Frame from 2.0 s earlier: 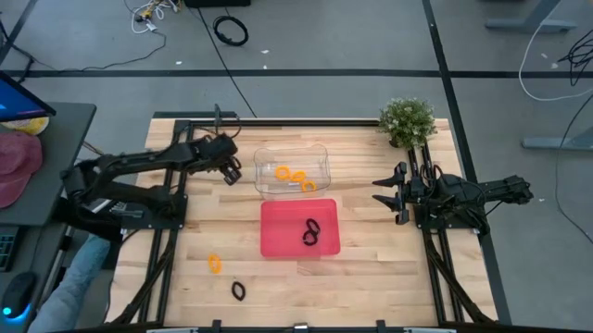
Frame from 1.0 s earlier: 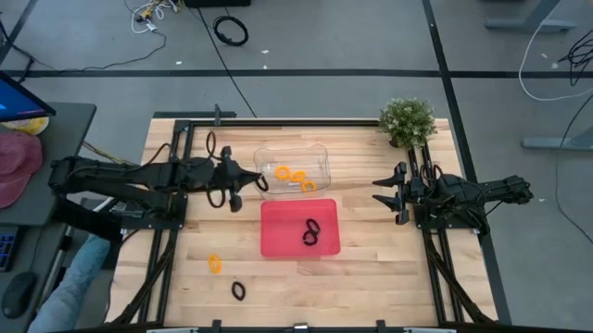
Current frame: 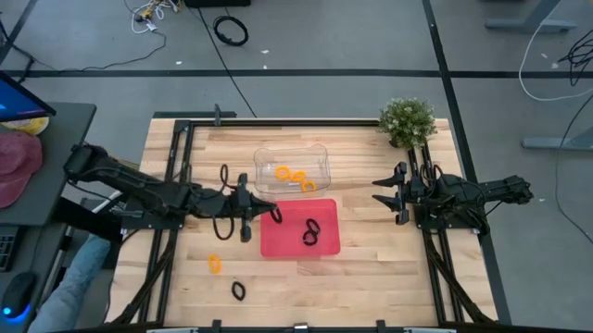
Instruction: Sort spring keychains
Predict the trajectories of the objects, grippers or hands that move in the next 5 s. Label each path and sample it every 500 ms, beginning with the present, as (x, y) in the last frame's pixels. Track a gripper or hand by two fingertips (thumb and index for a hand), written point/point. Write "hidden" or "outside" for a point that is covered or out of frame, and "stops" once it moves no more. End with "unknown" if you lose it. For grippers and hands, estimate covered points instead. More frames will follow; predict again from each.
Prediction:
black spring keychain: (276, 214) (282, 226) (287, 239) stops
black spring keychain: (238, 290) (238, 290) (238, 290) (238, 290) (238, 290) hidden hidden hidden hidden (284, 274) (297, 263)
robot's left gripper: (274, 205)/(274, 205) (288, 218)/(288, 218) (285, 219)/(285, 234) (281, 242)/(277, 260) (270, 274)/(263, 294) (246, 273)/(249, 291) (236, 276)/(240, 293) (231, 276)/(236, 289) (233, 286)/(235, 289) (269, 276)/(269, 277) (300, 255)/(300, 255)

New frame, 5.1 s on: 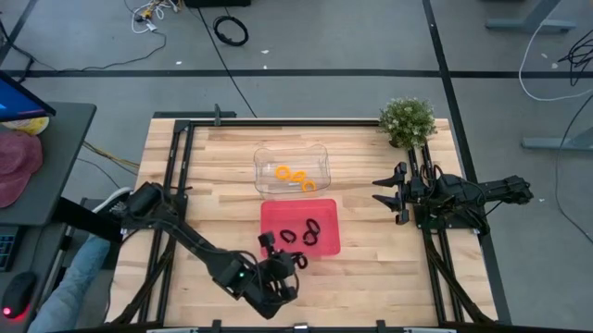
black spring keychain: (300, 261) (296, 235) (292, 234) (290, 235) (290, 236) (291, 238) (293, 242) (294, 246) stops
robot's left gripper: (300, 251)/(300, 251) (294, 226)/(294, 226) (298, 223)/(298, 224) (293, 226)/(293, 227) (292, 224)/(292, 231) (290, 218)/(291, 232) (284, 231)/(283, 244) (275, 232)/(275, 244) (257, 242)/(257, 255) (238, 243)/(242, 255) (217, 247)/(224, 255)

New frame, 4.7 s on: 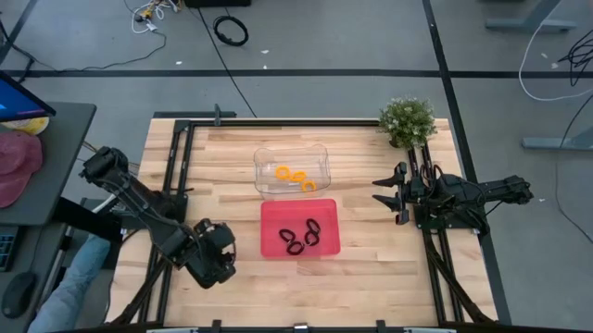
orange spring keychain: hidden hidden hidden hidden hidden (237, 249) (249, 225) (265, 204) (286, 196) (287, 182) (286, 178)
robot's left gripper: (229, 243)/(234, 254) (206, 250)/(215, 257) (202, 255)/(212, 260) (207, 257)/(216, 262) (219, 259)/(220, 259) (242, 242)/(242, 242) (251, 216)/(251, 216) (267, 199)/(267, 199) (292, 191)/(292, 191) (293, 177)/(293, 178) (290, 174)/(290, 175)

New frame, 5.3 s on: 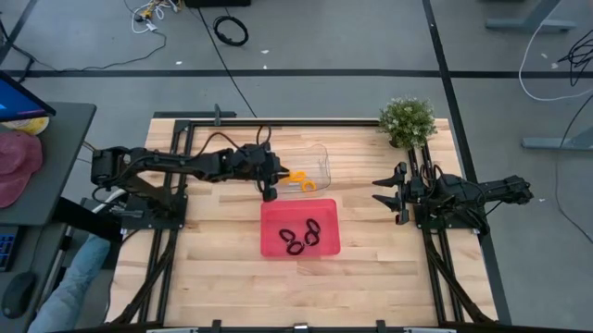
robot's left gripper: (288, 171)/(289, 175) (288, 169)/(289, 176) (287, 167)/(288, 173) (286, 168)/(287, 174) (288, 173)/(291, 178) (294, 196)/(295, 202) (282, 200)/(282, 206) (256, 207)/(253, 215) (249, 197)/(248, 205) (238, 192)/(236, 199) (228, 193)/(226, 200)

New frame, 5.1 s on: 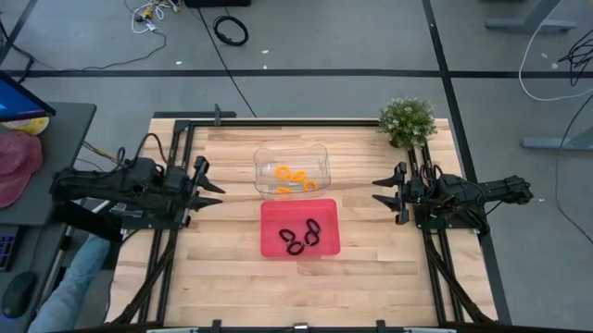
robot's left gripper: (226, 192)/(223, 200) (201, 189)/(198, 197) (210, 185)/(208, 193) (218, 189)/(217, 197) (230, 191)/(230, 198) (231, 195)/(231, 202) stops

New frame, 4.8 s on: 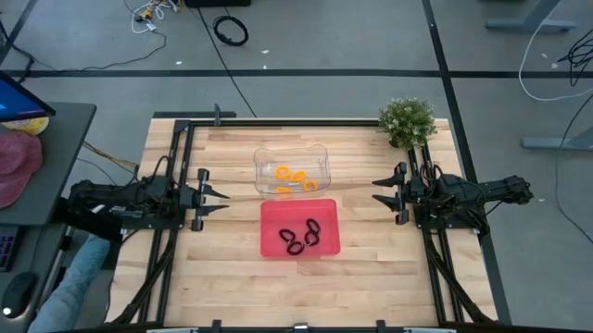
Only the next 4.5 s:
human hand: outside outside outside outside outside outside (29, 291)/(1, 297) (31, 290)/(7, 281) (32, 290)/(11, 279) (32, 290)/(13, 279)

